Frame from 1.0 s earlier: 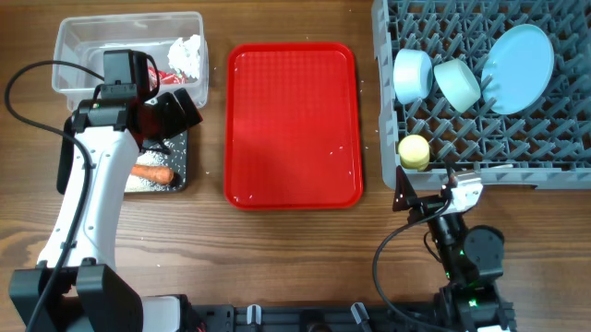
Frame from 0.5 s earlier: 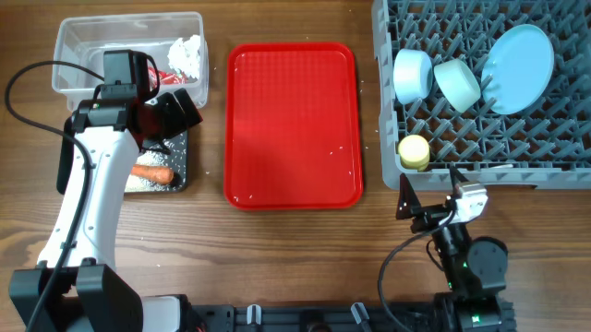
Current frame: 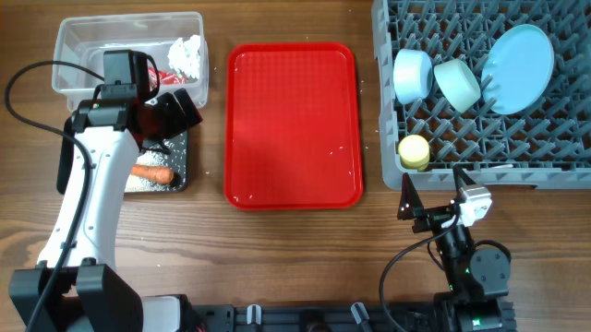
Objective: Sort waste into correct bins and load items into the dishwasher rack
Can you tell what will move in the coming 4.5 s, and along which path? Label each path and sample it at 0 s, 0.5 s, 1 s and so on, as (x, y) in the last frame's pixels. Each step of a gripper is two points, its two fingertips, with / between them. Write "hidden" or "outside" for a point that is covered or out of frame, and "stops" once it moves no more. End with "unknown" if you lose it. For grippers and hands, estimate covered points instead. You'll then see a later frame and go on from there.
robot's left gripper: (152, 136)/(193, 113) (152, 136)/(193, 113) (139, 100)/(182, 77) (128, 152)/(171, 136) (137, 172)/(181, 162) (145, 176)/(186, 168) (150, 180)/(190, 171) stops

